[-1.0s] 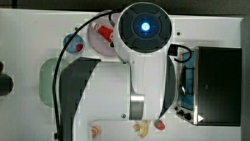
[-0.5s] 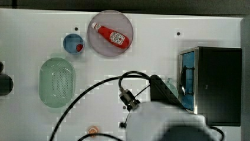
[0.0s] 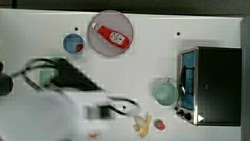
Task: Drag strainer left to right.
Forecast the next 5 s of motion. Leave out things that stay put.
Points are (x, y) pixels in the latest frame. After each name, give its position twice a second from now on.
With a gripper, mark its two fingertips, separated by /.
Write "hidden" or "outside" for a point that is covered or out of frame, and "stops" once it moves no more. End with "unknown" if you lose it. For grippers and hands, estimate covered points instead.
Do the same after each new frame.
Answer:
green oval strainer: (57, 83) (57, 83) (57, 83) (57, 83) (61, 83) (67, 84) (77, 85) (98, 84) (119, 83) (131, 82) (137, 83)
gripper: (96, 105)/(72, 84) (44, 107)/(30, 90) (41, 100)/(36, 82) (53, 90)/(52, 73) (72, 94)/(73, 79) (77, 91)/(78, 75) (88, 95)/(89, 79) (106, 92)/(107, 77) (125, 91)/(126, 76) (140, 92)/(142, 77) (145, 92)/(145, 77)

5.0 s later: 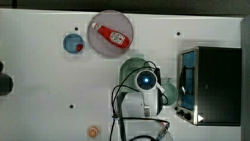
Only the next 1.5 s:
gripper: (145, 92)/(144, 77) (141, 86)/(136, 69) (134, 92)/(127, 71) (141, 107)/(127, 84)

